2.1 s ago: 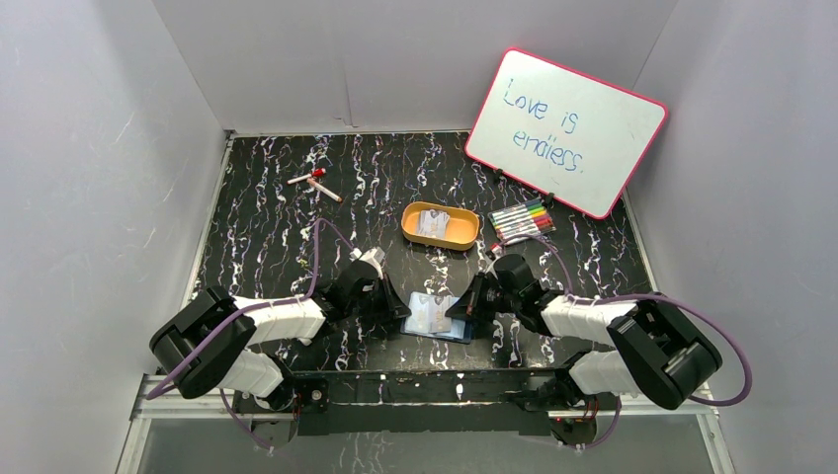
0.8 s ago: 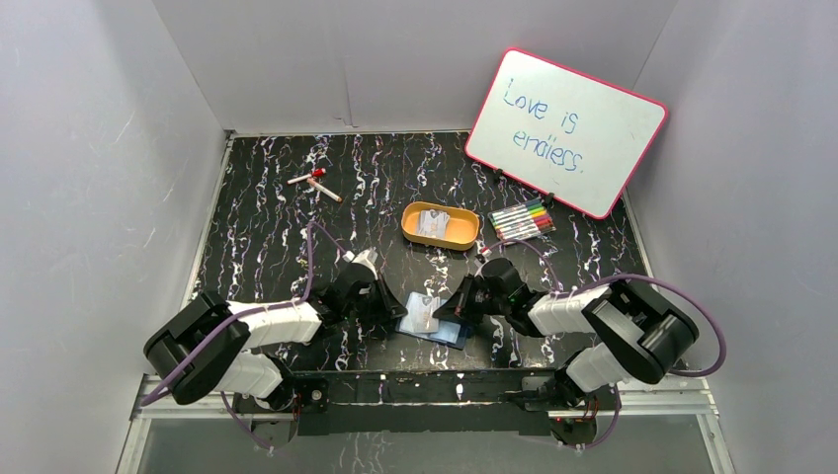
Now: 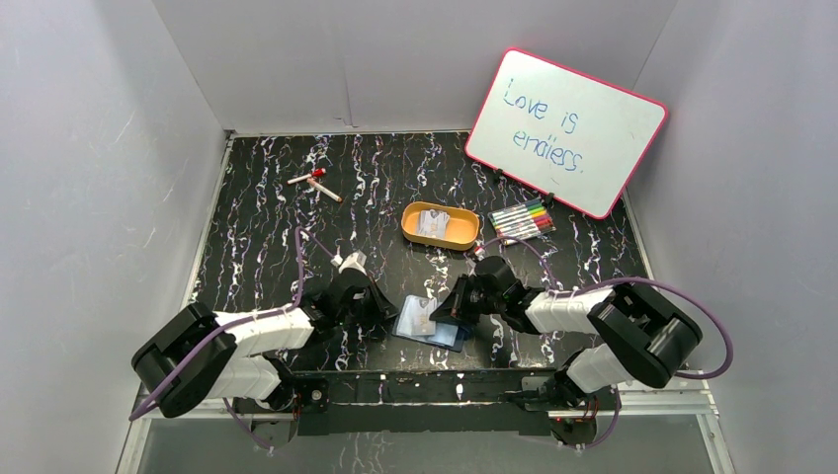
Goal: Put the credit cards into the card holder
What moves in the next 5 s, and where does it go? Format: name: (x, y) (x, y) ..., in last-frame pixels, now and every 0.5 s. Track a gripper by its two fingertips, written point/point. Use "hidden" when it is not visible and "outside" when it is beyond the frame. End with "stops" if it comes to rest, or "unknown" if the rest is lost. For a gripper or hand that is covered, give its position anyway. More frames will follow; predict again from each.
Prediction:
silver credit card: (424, 317) (416, 316) (416, 316) (415, 316) (414, 316) (413, 316) (408, 314) stops
robot's left gripper: (396, 310)/(398, 309) (398, 312)/(400, 311) (396, 310)/(398, 310) (392, 305)/(394, 304) (411, 299)/(413, 299) (412, 303)/(414, 303) (405, 296)/(407, 296) (418, 306)/(420, 306) stops
robot's right gripper: (432, 317)/(432, 317) (424, 315)/(424, 315) (416, 310)/(426, 315) (431, 303)/(445, 305) (433, 325)/(445, 325) (444, 321)/(458, 324) (437, 312)/(450, 313) (438, 311)/(447, 312) (434, 313)/(440, 314) (428, 309)/(435, 310) (428, 307)/(433, 308)

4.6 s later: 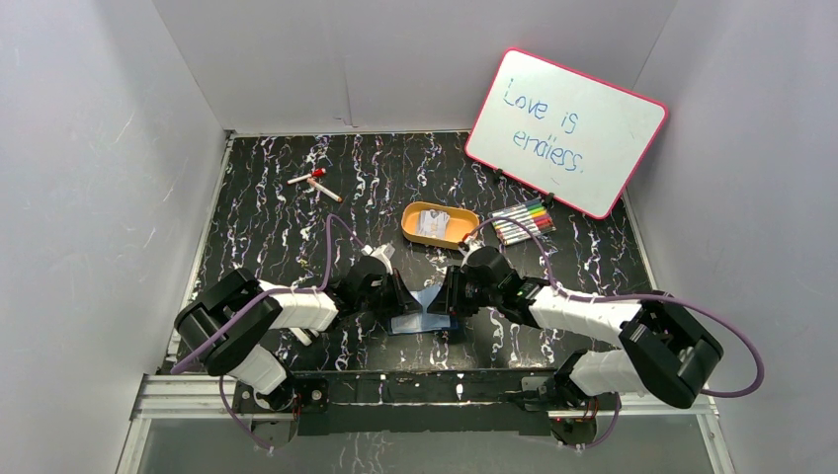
robot's left gripper: (420, 307)/(422, 307) (418, 308)/(420, 307) (418, 307)/(420, 307) (416, 306)/(418, 306) (413, 298)/(415, 297) (405, 307)/(407, 306) (408, 306)/(409, 305) (408, 306)/(410, 305) (402, 305)/(405, 304) (391, 298)/(407, 293) (395, 292)/(412, 287)
robot's right gripper: (428, 309)/(434, 310) (429, 307)/(435, 308) (435, 304)/(437, 305) (432, 302)/(437, 303) (435, 310)/(444, 312) (434, 312)/(443, 315) (426, 306)/(432, 308) (416, 301)/(419, 302) (411, 304)/(412, 305) stops

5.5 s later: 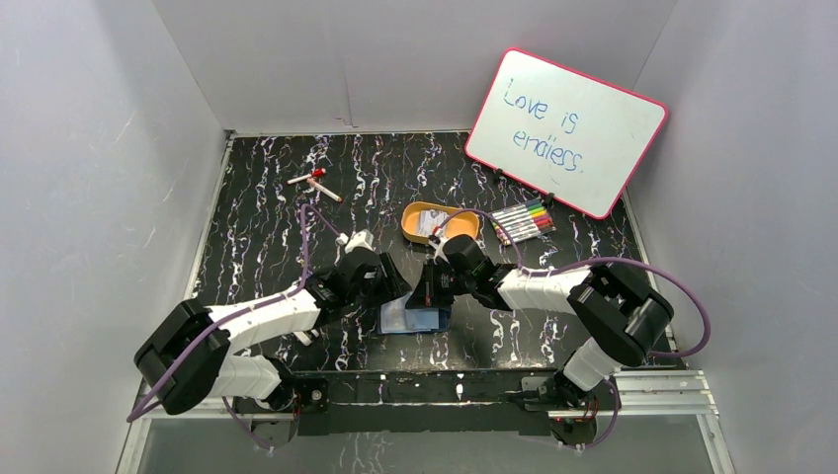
robot's left gripper: (392, 293)/(409, 287) (405, 289)/(406, 289) (402, 290)/(403, 290) (396, 290)/(397, 289) (386, 293)/(388, 293) (387, 284)/(399, 281) (393, 300)/(397, 299) stops
robot's right gripper: (406, 305)/(406, 305) (406, 306)/(406, 306) (403, 305)/(411, 305) (410, 313)/(412, 313) (408, 311)/(411, 311) (411, 311)/(414, 311) (415, 279)/(422, 280) (434, 224)/(451, 230) (436, 224)/(452, 231) (437, 225)/(444, 228) (438, 222)/(441, 224)

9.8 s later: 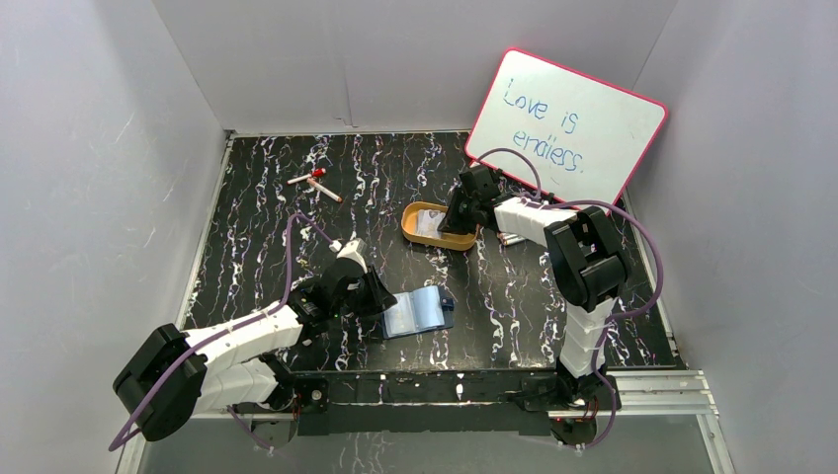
silver credit card: (435, 224) (437, 225) (439, 223) (440, 218) (441, 213) (442, 236) (436, 300) (424, 302) (422, 305) stops
robot's left gripper: (390, 300)/(395, 299) (390, 300)/(395, 299) (390, 300)/(395, 299) (390, 300)/(395, 299) (385, 292)/(390, 291) (373, 278)/(381, 275) (381, 293)/(391, 290) (386, 306)/(392, 304) (383, 315)/(389, 313) stops
robot's right gripper: (441, 228)/(443, 229) (444, 227)/(445, 228) (449, 226)/(449, 226) (448, 222)/(448, 222) (449, 207)/(449, 207) (452, 234)/(452, 234) (446, 297)/(446, 297) (431, 299)/(431, 299) stops

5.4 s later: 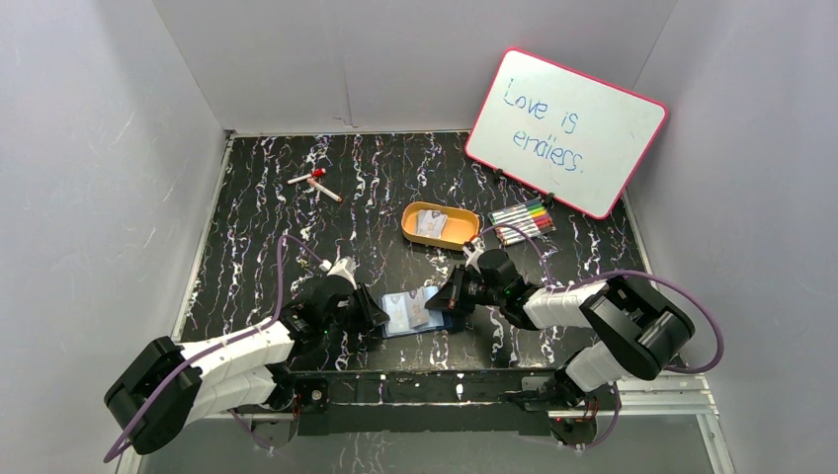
silver credit card: (418, 308) (413, 311) (408, 315) (401, 316) (395, 316) stops
robot's left gripper: (382, 317)/(388, 316) (383, 319)/(386, 317) (384, 318)/(385, 318) (383, 315)/(384, 314) (380, 313)/(381, 313) (363, 313)/(374, 309) (369, 319)/(379, 315) (373, 319)/(378, 317) (366, 318)/(376, 314) (377, 309)/(389, 305) (392, 313)/(402, 310)
robot's right gripper: (426, 304)/(426, 304) (424, 310)/(424, 310) (418, 314)/(418, 314) (413, 314)/(413, 314) (404, 314)/(409, 316) (402, 312)/(412, 314) (397, 312)/(407, 315) (396, 317)/(403, 318) (399, 313)/(411, 314) (423, 314)/(431, 315) (426, 323)/(436, 325)

